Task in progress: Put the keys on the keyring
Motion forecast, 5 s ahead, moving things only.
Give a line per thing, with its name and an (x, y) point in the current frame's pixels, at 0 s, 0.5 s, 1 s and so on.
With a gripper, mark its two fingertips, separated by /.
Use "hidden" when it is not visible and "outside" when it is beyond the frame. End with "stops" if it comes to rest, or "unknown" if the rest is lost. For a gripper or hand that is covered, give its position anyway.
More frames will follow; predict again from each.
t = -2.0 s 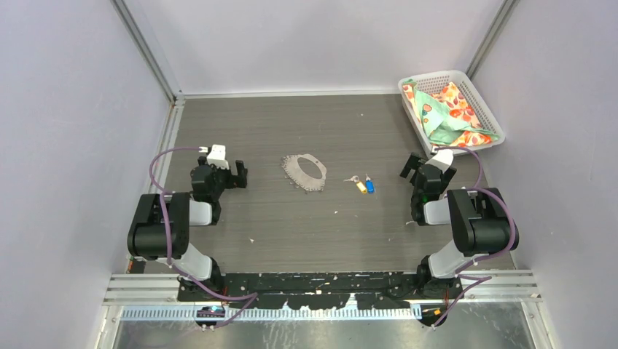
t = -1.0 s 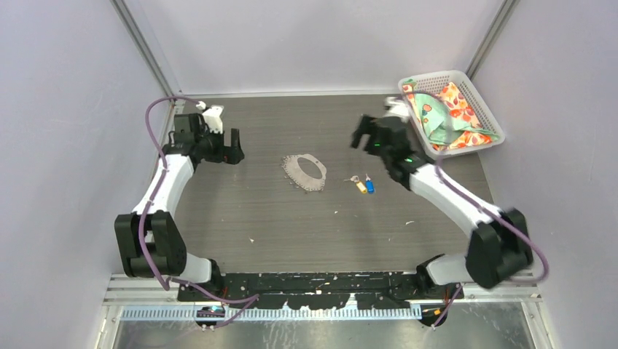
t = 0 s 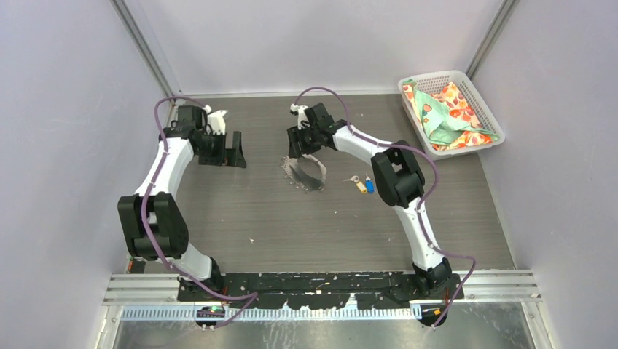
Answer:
robot's left gripper: (221, 164)/(245, 165) (221, 165)/(244, 166) (219, 167)/(243, 168) (219, 169)/(243, 170) (221, 170)/(244, 172) (222, 171)/(245, 172) (222, 171)/(244, 172) (221, 171)/(244, 173) (234, 172)/(248, 176) stops
robot's right gripper: (290, 157)/(300, 153) (283, 155)/(290, 152) (285, 156)/(287, 156) (284, 155)/(284, 155) (277, 143)/(284, 138) (286, 163)/(293, 157) (286, 161)/(288, 160) (286, 159)/(286, 159) (277, 148)/(278, 147) (293, 161)/(302, 155) (287, 157)/(294, 152)

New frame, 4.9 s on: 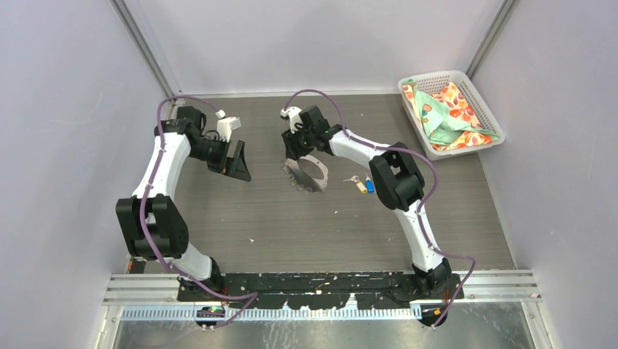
metal plate with keyrings: (306, 174) (306, 174) (306, 174) (306, 175) (259, 186) (260, 200) (251, 212) (263, 210) (263, 213) (271, 225) (275, 228)
robot's left gripper: (235, 174)/(250, 178) (234, 174)/(249, 179) (232, 175)/(247, 180) (234, 175)/(248, 179) (238, 154)/(247, 168) (247, 161)/(249, 177) (257, 192)/(257, 208) (255, 197)/(256, 214) (258, 191)/(259, 207) (261, 199)/(261, 207) (260, 205)/(260, 206)
robot's right gripper: (287, 156)/(295, 150) (287, 159)/(292, 155) (286, 158)/(286, 158) (287, 158)/(287, 158) (266, 160)/(266, 160) (258, 182)/(258, 182) (259, 198)/(259, 198) (263, 194)/(263, 194) (264, 201)/(264, 201) (261, 202)/(261, 202) (260, 204)/(260, 204)

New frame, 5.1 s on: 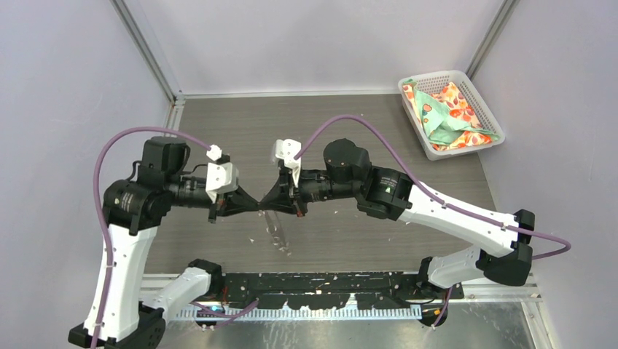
metal plate with keyrings: (275, 228) (265, 209) (271, 234) (269, 231) (269, 224) (269, 210) (277, 224) (279, 226) (278, 223) (279, 222) (286, 232)
robot's left gripper: (260, 206)/(260, 207) (260, 208)/(260, 208) (259, 221)/(259, 222) (259, 222)/(259, 223) (267, 208)/(267, 209) (268, 198)/(268, 199) (269, 202)/(269, 203) (269, 205)/(269, 206) (269, 208)/(269, 210) (265, 202)/(265, 214) (269, 199)/(269, 213)
robot's right gripper: (259, 205)/(259, 205) (269, 213)/(270, 198) (280, 216)/(280, 199) (277, 214)/(276, 200) (275, 219)/(274, 206) (276, 207)/(276, 196) (274, 204)/(274, 195) (271, 206)/(271, 203) (270, 206)/(270, 206) (275, 206)/(275, 206) (279, 212)/(279, 212)

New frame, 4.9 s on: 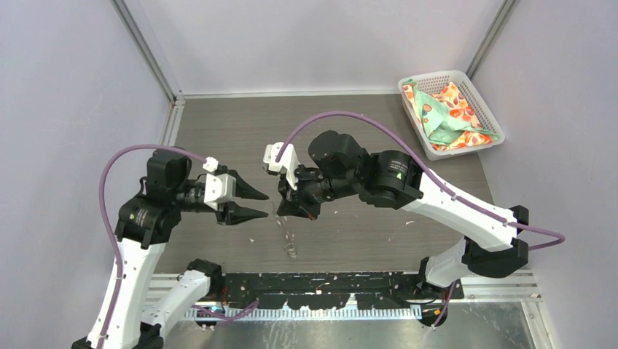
metal plate with keyrings: (287, 233) (277, 227) (282, 223) (286, 219) (290, 217) (291, 222) (291, 223) (290, 220) (288, 217) hidden hidden
robot's left gripper: (269, 199)/(269, 213) (271, 210)/(270, 220) (272, 209)/(272, 212) (270, 211)/(270, 216) (274, 215)/(273, 216) (273, 216)/(273, 217) (274, 216)/(274, 217) (274, 214)/(274, 215) (275, 209)/(275, 210) (273, 204)/(273, 205) (274, 211)/(274, 212)
robot's right gripper: (279, 212)/(279, 212) (274, 213)/(274, 213) (272, 212)/(272, 212) (272, 212)/(272, 212) (274, 213)/(274, 213) (293, 218)/(298, 199) (282, 227)/(287, 204) (285, 223)/(288, 212) (289, 214)/(289, 214) (285, 216)/(288, 206) (283, 238)/(284, 219)

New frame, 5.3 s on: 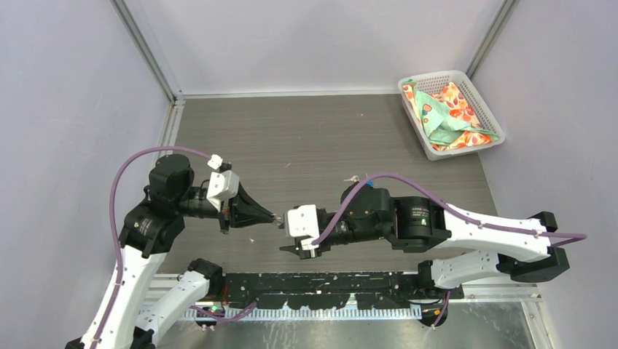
metal plate with keyrings: (288, 224) hidden hidden hidden (287, 241) (287, 240) (282, 237) (278, 234) (278, 234) (276, 232) (275, 228)
robot's right gripper: (281, 246)/(279, 227) (279, 245)/(276, 225) (277, 244)/(275, 224) (276, 239)/(274, 222) (289, 247)/(286, 235) (291, 240)/(290, 224) (280, 217)/(282, 204) (278, 225)/(282, 207) stops

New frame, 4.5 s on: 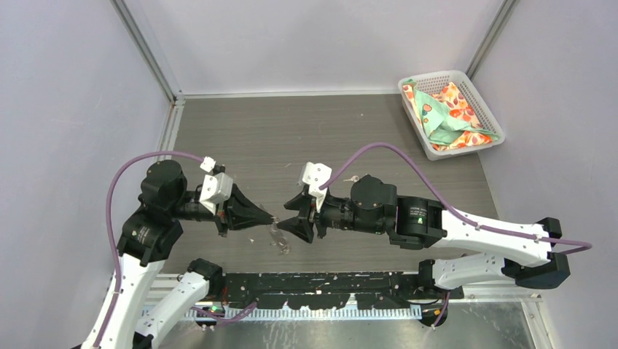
metal plate with keyrings: (276, 231) (275, 228) (284, 239) (284, 234) (279, 229) (279, 236) (279, 243) (278, 229) (281, 247) (277, 250) (274, 240)
robot's left gripper: (274, 217)/(273, 218) (274, 217)/(274, 217) (274, 216)/(274, 217) (274, 217)/(274, 218) (274, 217)/(274, 217) (273, 216)/(273, 217) (273, 217)/(273, 218) (273, 216)/(273, 217) (273, 217)/(273, 217) (272, 222)/(272, 222) (265, 233)/(265, 234)

